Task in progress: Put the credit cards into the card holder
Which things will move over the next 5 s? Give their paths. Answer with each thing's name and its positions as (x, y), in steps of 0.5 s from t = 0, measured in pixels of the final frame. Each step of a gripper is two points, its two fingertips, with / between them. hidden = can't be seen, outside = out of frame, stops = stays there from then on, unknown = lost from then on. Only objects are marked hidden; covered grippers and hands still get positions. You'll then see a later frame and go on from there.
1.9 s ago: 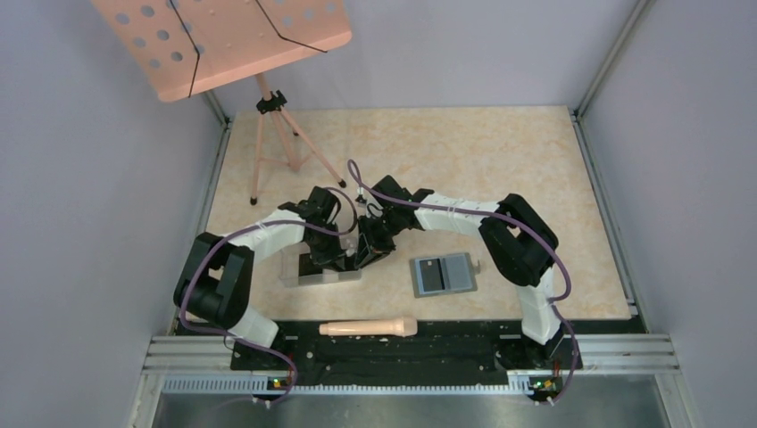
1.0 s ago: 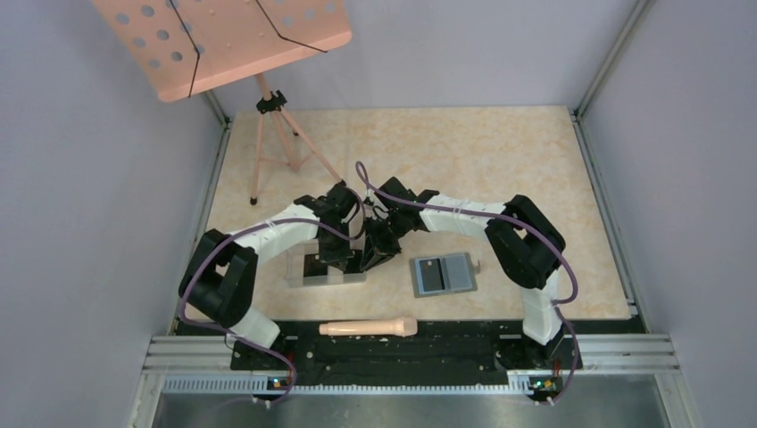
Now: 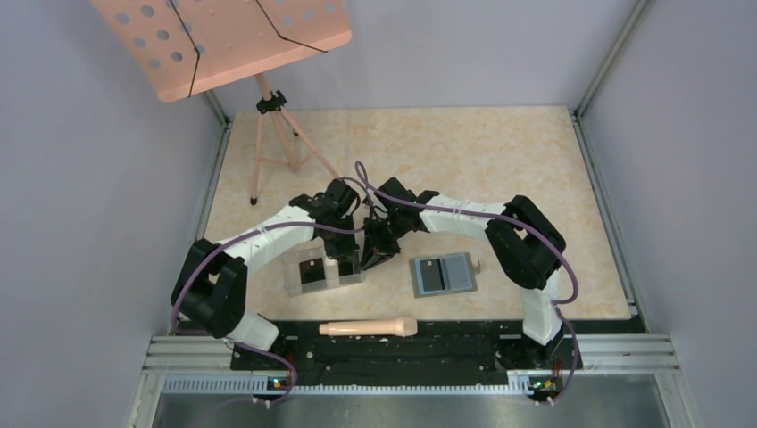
black credit card: (351, 262) (358, 250) (378, 234) (420, 245) (439, 259) (426, 267) (418, 269) (421, 272) (421, 272) (423, 275) (424, 278)
grey card holder: (444, 274) (444, 274) (444, 274) (444, 274) (434, 275) (425, 275) stops
robot's left gripper: (354, 260)/(354, 260) (335, 240)/(335, 240) (362, 233)/(362, 233) (422, 245)/(422, 245) (439, 259)/(439, 259) (416, 267)/(416, 267) (413, 268)/(413, 268) (418, 271)/(418, 271) (417, 270)/(417, 270) (419, 274)/(419, 274) (421, 276)/(421, 276)
robot's right gripper: (361, 269)/(363, 269) (352, 263)/(358, 264) (379, 259)/(391, 263) (462, 244)/(480, 254) (454, 271)/(470, 279) (444, 276)/(459, 285) stops

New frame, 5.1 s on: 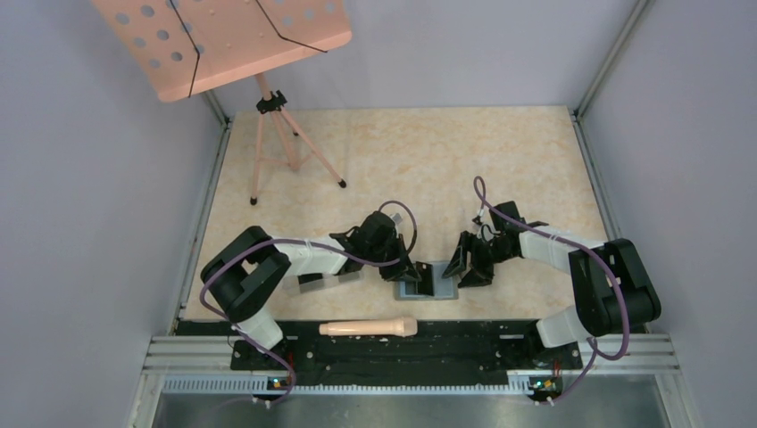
black credit card: (425, 279) (425, 280) (429, 282) (434, 286) stops
robot's left gripper: (420, 279)/(420, 279) (420, 280)/(420, 280) (424, 282)/(426, 282) (421, 290)/(432, 288) (430, 289)/(442, 287) (414, 278)/(438, 278) (379, 291)/(402, 287) (388, 285)/(409, 280) (395, 282)/(405, 279) (419, 281)/(430, 279) (430, 289)/(442, 288)

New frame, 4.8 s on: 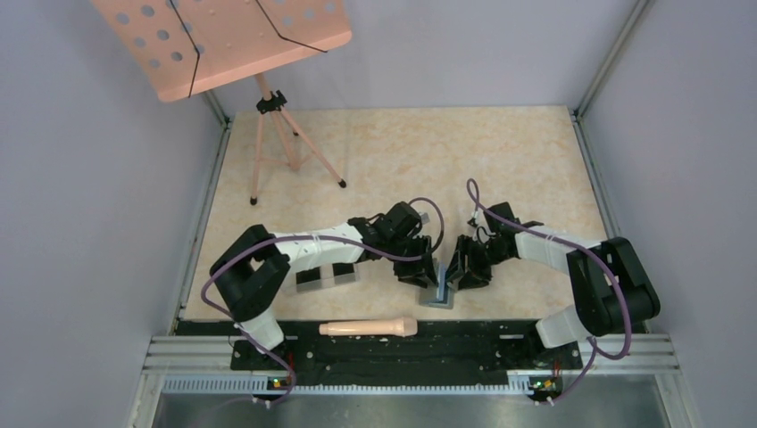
robot's left gripper: (427, 285)/(437, 283) (434, 290)/(446, 288) (442, 294)/(443, 294) (442, 295)/(444, 295) (455, 282)/(463, 280) (451, 281)/(457, 280) (452, 282)/(453, 282) (443, 282)/(443, 282) stops
robot's right gripper: (443, 281)/(455, 288) (447, 275)/(463, 281) (448, 263)/(459, 267) (449, 275)/(449, 275) stops

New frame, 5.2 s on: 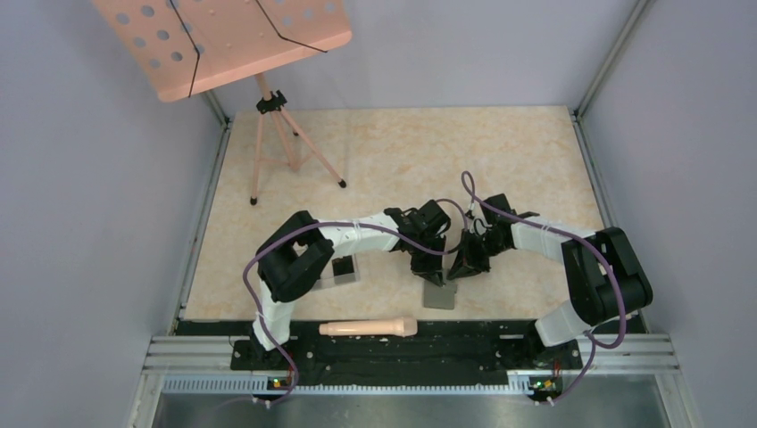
grey card holder: (439, 290) (438, 296) (437, 296) (436, 296) (437, 296) (437, 299) (435, 302) (434, 303) (435, 305) (434, 308) (433, 311)
robot's left gripper: (442, 284)/(442, 284) (440, 290)/(440, 290) (440, 290)/(440, 290) (440, 291)/(440, 291) (439, 293)/(439, 293) (440, 293)/(440, 293) (437, 295)/(437, 295) (438, 297)/(438, 297) (438, 299)/(438, 299) (435, 303)/(435, 303) (434, 305)/(434, 305)
robot's right gripper: (449, 277)/(449, 277) (450, 274)/(450, 275) (450, 294)/(450, 294) (450, 296)/(450, 296) (450, 296)/(450, 297) (446, 285)/(446, 285) stops

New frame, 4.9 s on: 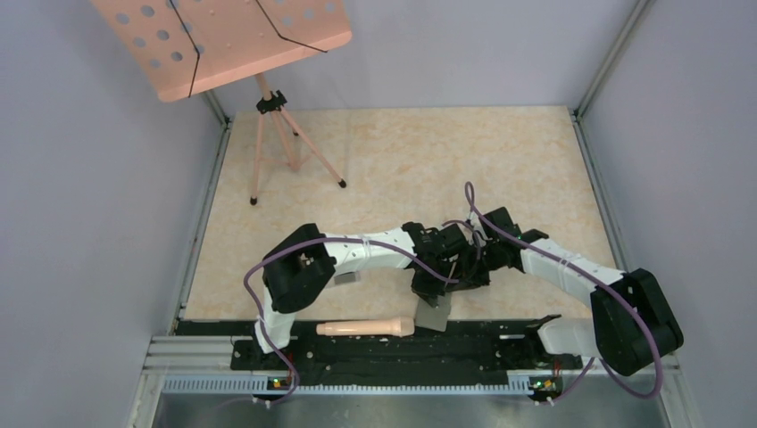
grey card holder: (433, 311) (433, 311) (433, 311) (432, 313) (432, 313) (431, 314) (431, 305) (428, 275) (422, 251) stops
robot's left gripper: (434, 305)/(434, 305) (438, 305)/(438, 305) (440, 304)/(440, 304) (437, 307)/(437, 307) (436, 309)/(436, 309) (433, 311)/(433, 311) (433, 310)/(433, 310) (436, 264)/(437, 264) (410, 226)/(440, 225) (327, 208)/(350, 195) (274, 226)/(306, 219)
robot's right gripper: (446, 289)/(446, 289) (446, 298)/(447, 298) (445, 295)/(446, 295) (446, 302)/(447, 302) (446, 311)/(447, 311) (443, 315)/(443, 315) (443, 312)/(443, 312) (453, 258)/(453, 259) (450, 232)/(467, 236) (460, 209)/(487, 216) (495, 226)/(529, 229)

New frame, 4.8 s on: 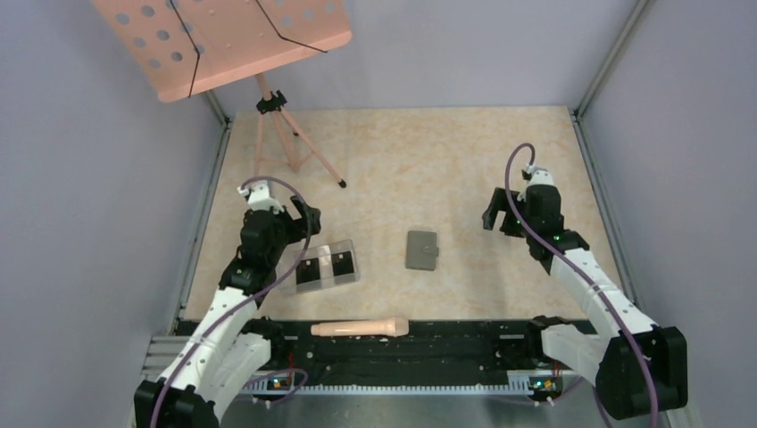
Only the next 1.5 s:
robot's left gripper: (287, 219)/(317, 210) (267, 227)/(299, 223) (255, 210)/(286, 204) (254, 205)/(285, 199)
robot's right gripper: (486, 214)/(517, 220) (505, 225)/(539, 230) (508, 203)/(542, 208) (506, 205)/(540, 208)

